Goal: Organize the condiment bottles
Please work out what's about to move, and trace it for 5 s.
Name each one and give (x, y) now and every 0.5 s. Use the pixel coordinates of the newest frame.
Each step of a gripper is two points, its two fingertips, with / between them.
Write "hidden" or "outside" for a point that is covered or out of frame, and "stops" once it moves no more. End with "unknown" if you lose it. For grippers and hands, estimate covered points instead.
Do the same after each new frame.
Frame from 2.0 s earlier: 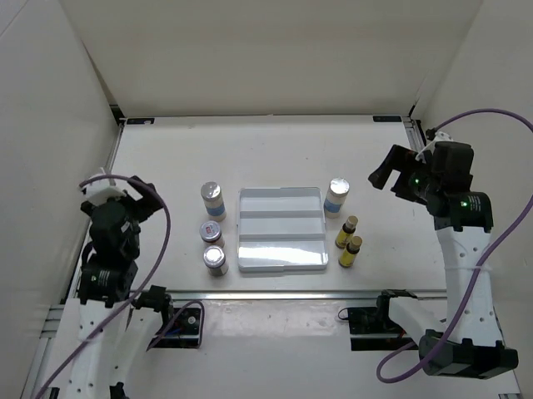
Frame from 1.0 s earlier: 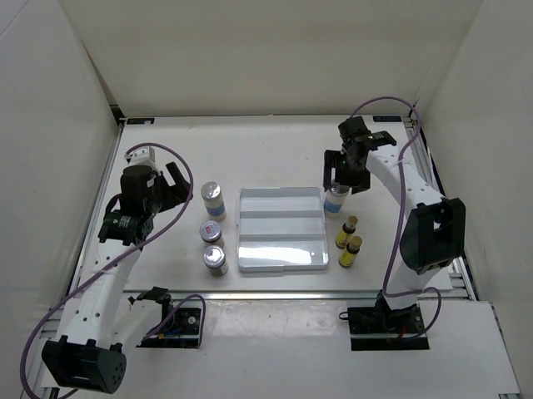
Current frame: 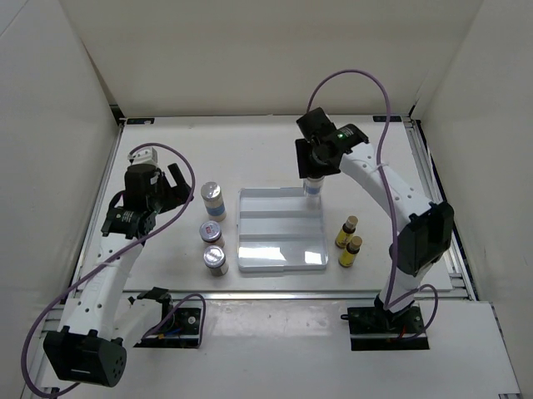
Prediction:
tall blue-label shaker bottle: (314, 179) (311, 188) (309, 192) stops
tall blue-label shaker bottle: (213, 201) (213, 201) (213, 201) (213, 201) (221, 191) (249, 169) (262, 191) stops
small yellow-label bottle: (346, 232) (346, 232) (346, 232) (346, 232) (346, 232) (346, 232) (346, 232) (346, 232) (346, 232) (347, 232) (345, 219)
robot's left gripper: (163, 199)/(190, 189) (163, 199)/(190, 190) (169, 198)/(195, 189) (198, 189)/(224, 185) (203, 184)/(222, 182) (245, 157)/(266, 157) (254, 179)/(273, 181) (245, 175)/(272, 179) (174, 189)/(206, 189) stops
robot's right gripper: (306, 176)/(325, 173) (299, 190)/(317, 188) (304, 182)/(335, 178) (345, 207)/(380, 205) (357, 219)/(392, 218) (358, 222)/(393, 221) (358, 222)/(393, 222) (354, 223)/(388, 222) (338, 226)/(369, 226) (349, 219)/(366, 220) (350, 220)/(359, 221)

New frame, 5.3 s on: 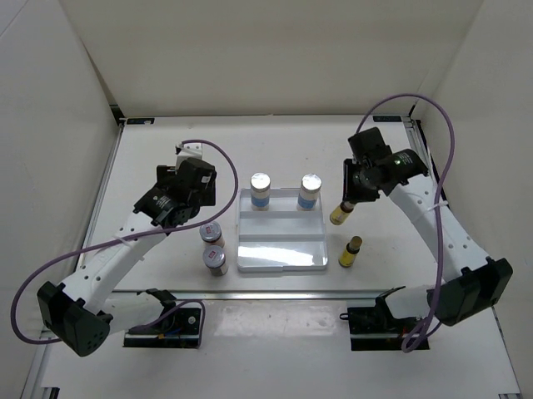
small yellow-label bottle: (343, 210) (319, 217) (310, 219) stops
small yellow-label bottle: (350, 252) (350, 252) (350, 252) (350, 252) (350, 252) (346, 249) (311, 226) (280, 209) (268, 214) stops
robot's left gripper: (171, 191)/(203, 191) (172, 191)/(204, 191) (174, 192)/(205, 193) (176, 193)/(207, 194) (178, 193)/(209, 195) (180, 194)/(210, 196) (177, 192)/(208, 193) (173, 191)/(205, 191) (174, 191)/(205, 191) (192, 199)/(222, 202) (204, 224)/(231, 229)
robot's right gripper: (345, 199)/(355, 199) (320, 203)/(329, 202) (304, 205)/(332, 203) (334, 217)/(366, 220) (346, 236)/(367, 240) (350, 242)/(360, 243) (324, 205)/(335, 205) (277, 197)/(287, 195) (263, 205)/(272, 202) (264, 185)/(296, 178) (352, 206)/(391, 205)

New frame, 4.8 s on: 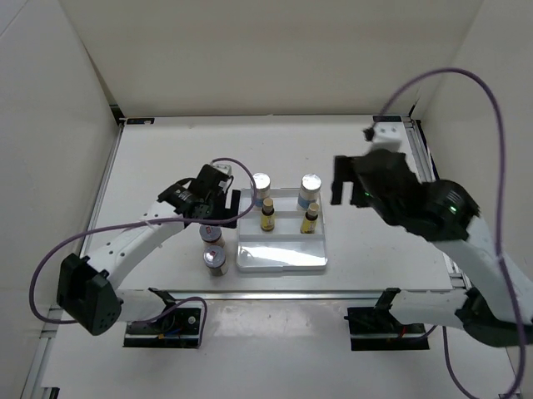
short silver-lid spice jar: (212, 236) (209, 235) (211, 235) (213, 229) (229, 208) (249, 239) (256, 241) stops
short silver-lid spice jar: (216, 260) (216, 260) (216, 260) (216, 260) (216, 260) (216, 260) (216, 260) (216, 260) (216, 260) (217, 260) (223, 252)
robot's left gripper: (204, 218)/(232, 222) (201, 223)/(228, 228) (193, 219)/(223, 221) (199, 230)/(220, 232) (216, 205)/(239, 207) (237, 231)/(259, 236) (244, 236)/(265, 241) (227, 221)/(257, 226) (186, 255)/(216, 249) (198, 254)/(226, 247) (207, 255)/(227, 250)
robot's right gripper: (331, 185)/(369, 182) (355, 222)/(392, 221) (358, 223)/(396, 224) stops

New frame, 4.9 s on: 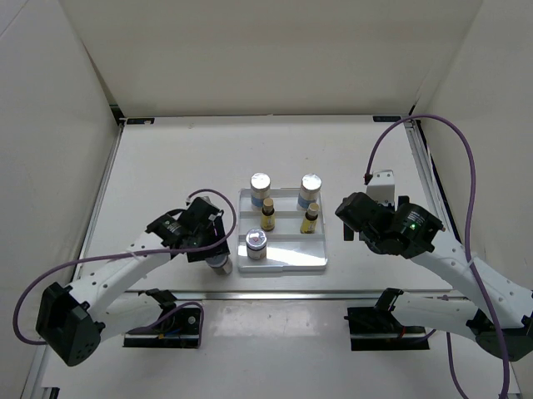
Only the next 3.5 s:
short silver-lid spice jar: (219, 261) (238, 220) (291, 247) (301, 246) stops
robot's left gripper: (207, 257)/(228, 251) (224, 215)/(245, 211) (284, 239)/(306, 244) (293, 238)/(313, 242) (288, 228)/(317, 235) (192, 191)/(225, 199) (157, 205)/(192, 212) (152, 204)/(187, 209)

